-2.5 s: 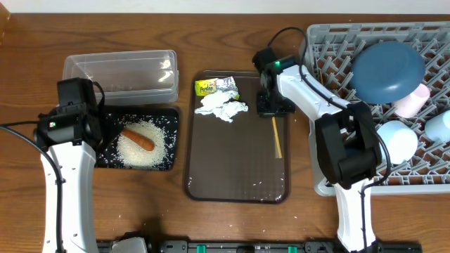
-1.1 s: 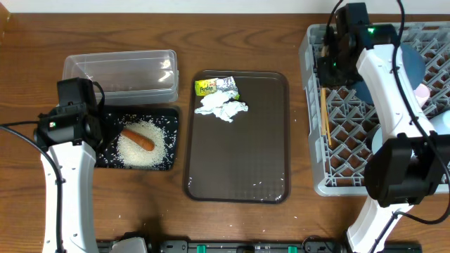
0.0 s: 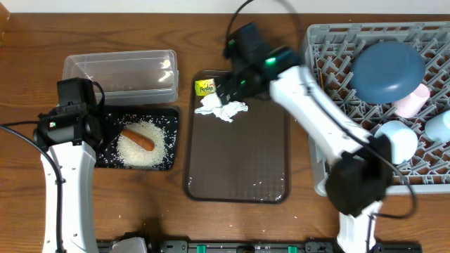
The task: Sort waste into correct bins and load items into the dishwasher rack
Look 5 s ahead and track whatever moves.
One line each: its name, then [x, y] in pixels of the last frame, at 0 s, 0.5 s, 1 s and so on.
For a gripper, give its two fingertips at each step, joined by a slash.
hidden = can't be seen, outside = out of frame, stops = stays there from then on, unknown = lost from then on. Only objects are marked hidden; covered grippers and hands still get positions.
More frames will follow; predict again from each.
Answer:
crumpled white napkin: [231, 111] hidden hidden hidden hidden [201, 40] [170, 56] [138, 72] [143, 75] stops
right gripper: [221, 100]/[238, 98] [226, 102]/[237, 101] [231, 104]/[237, 104] [226, 83]/[231, 82] [221, 62]/[225, 59] [213, 50]/[216, 45] [193, 70]/[193, 61] [174, 91]/[170, 77] [265, 60]/[263, 42] [331, 70]/[332, 54] [397, 80]/[401, 65]

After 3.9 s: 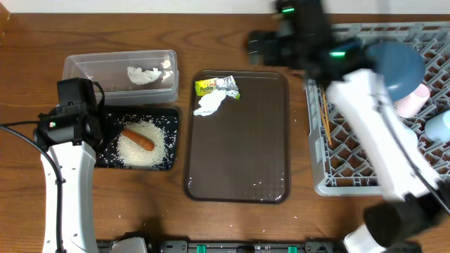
left gripper: [105, 138]/[105, 119] [105, 138]/[105, 119] [105, 138]/[105, 119] [145, 136]/[141, 117] [192, 134]/[185, 113] [214, 124]/[206, 103] [223, 110]/[217, 93] [219, 105]/[215, 94] [216, 100]/[213, 95] [209, 90]/[206, 85] [202, 80]/[199, 75]
right gripper: [252, 58]/[250, 40] [318, 68]/[318, 51] [384, 78]/[387, 63] [411, 82]/[415, 67] stops

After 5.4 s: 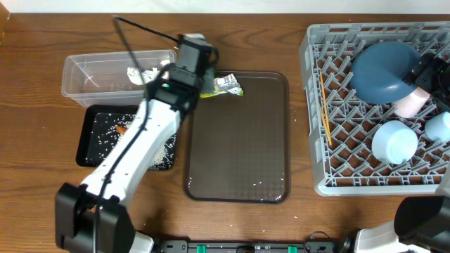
left gripper: [197, 72]/[194, 67] [145, 73]/[139, 71] [149, 77]/[137, 74] [167, 83]/[148, 74] [195, 95]/[189, 72] [223, 108]/[220, 86] [237, 111]/[235, 90] [236, 113]/[234, 93] stops

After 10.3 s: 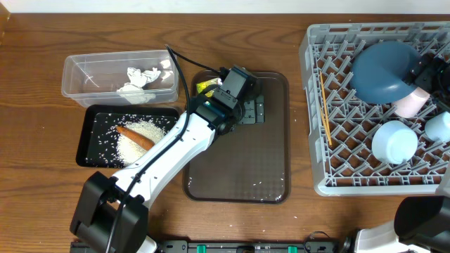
left gripper: [249, 111]/[246, 92] [249, 111]/[246, 92] [249, 111]/[246, 92] [249, 110]/[245, 91] [249, 109]/[244, 90] [250, 107]/[242, 89] [249, 104]/[238, 87] [248, 102]/[234, 86] [247, 100]/[229, 85] [243, 100]/[228, 84] [242, 99]/[229, 82]

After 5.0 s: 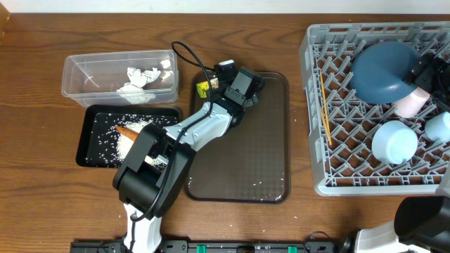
yellow and silver snack wrapper: [220, 86] [220, 86] [220, 86] [218, 84] [214, 82] [220, 86] [228, 91] hidden [226, 93] stops
left gripper: [242, 99]/[229, 82] [241, 99]/[230, 82] [238, 97]/[231, 84] [235, 92]/[232, 86] [233, 90]/[230, 86] [238, 96]/[232, 85] [243, 103]/[231, 86] [241, 103]/[221, 87] [237, 98]/[214, 86] [230, 96]/[220, 90] [228, 95]/[223, 91]

